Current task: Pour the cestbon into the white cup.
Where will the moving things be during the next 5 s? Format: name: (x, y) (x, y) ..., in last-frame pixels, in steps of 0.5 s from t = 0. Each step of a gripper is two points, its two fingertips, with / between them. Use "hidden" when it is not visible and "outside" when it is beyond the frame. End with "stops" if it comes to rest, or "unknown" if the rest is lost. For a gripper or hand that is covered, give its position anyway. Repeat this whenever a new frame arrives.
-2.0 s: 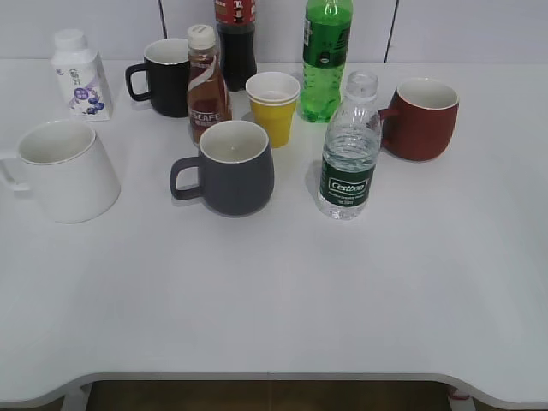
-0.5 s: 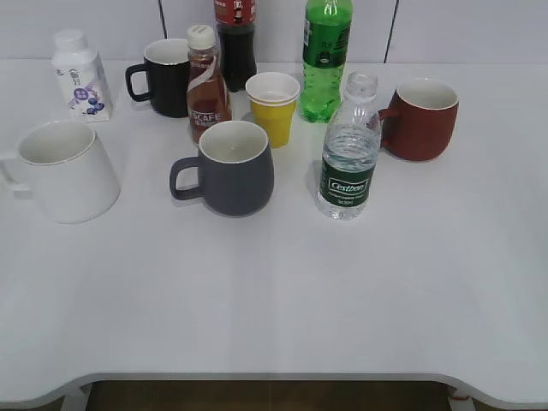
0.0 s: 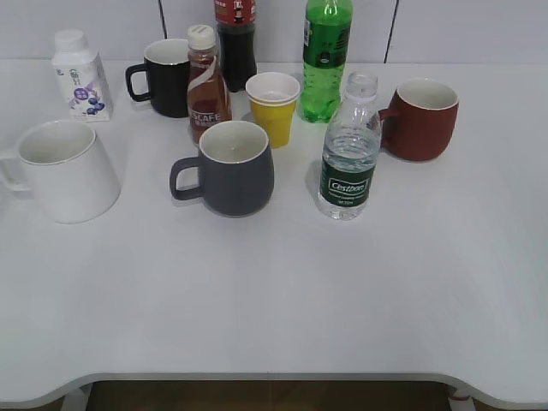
white mug: (65, 171) (65, 171) (65, 171) (65, 171) (66, 172) (66, 170) (58, 149) (76, 151) (94, 153) (134, 171) (182, 214)
Cestbon water bottle: (350, 151) (350, 151) (350, 151) (350, 151) (350, 151) (350, 151) (350, 150) (351, 149) (352, 148) (337, 146) (317, 102)
robot's left gripper: outside outside outside outside/(3, 184) outside/(21, 172) (20, 158)/(23, 158) outside/(2, 115) outside/(1, 87) (33, 99)/(35, 100) (94, 123)/(96, 125) (154, 154)/(156, 156)
robot's right gripper: outside outside outside outside outside outside outside (449, 147)/(496, 129) (356, 181)/(410, 165) (315, 160)/(350, 153) (300, 135)/(328, 101)

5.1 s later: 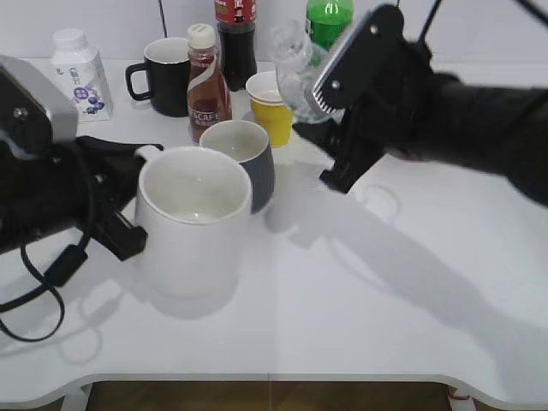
white mug: (190, 221) (215, 205) (207, 219) (202, 229) (204, 229) (203, 228) (175, 157) (95, 113) (95, 129) (119, 158) (118, 161)
Cestbon water bottle: (313, 94) (289, 101) (283, 89) (278, 76) (274, 59) (276, 48) (280, 47) (376, 76) (401, 98) (401, 115) (399, 113)
robot's left gripper: (160, 158)/(162, 160) (181, 148)/(184, 149) (168, 173)/(170, 175) (169, 175)/(171, 176) (171, 172)/(173, 174) (173, 172)/(175, 173) (166, 130)/(168, 132) (23, 68)/(25, 69) (70, 121)/(72, 121) (81, 133)/(84, 133) (74, 140)/(84, 143)
robot's right gripper: (303, 126)/(329, 88) (290, 117)/(297, 66) (287, 93)/(285, 40) (284, 75)/(278, 22) (281, 54)/outside (283, 49)/outside (264, 90)/(295, 53) (359, 83)/(394, 73) (368, 140)/(401, 130) stops

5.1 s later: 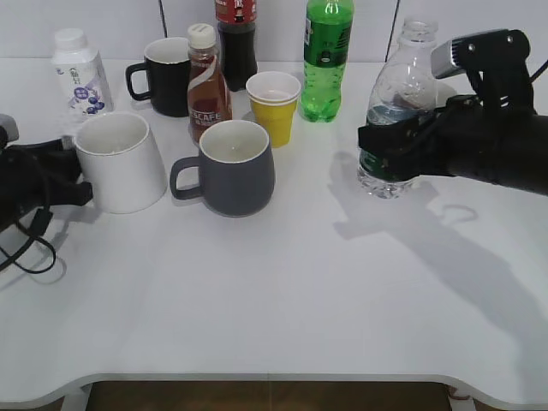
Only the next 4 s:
Cestbon water bottle: (399, 113) (404, 129) (391, 160) stops
robot's left gripper: (70, 146)/(86, 149) (44, 146)/(68, 150) (24, 159)/(50, 163) outside outside stops
robot's right gripper: (366, 137)/(399, 126) (372, 150)/(405, 138) (357, 180)/(398, 166) (398, 94)/(455, 69) outside outside stops

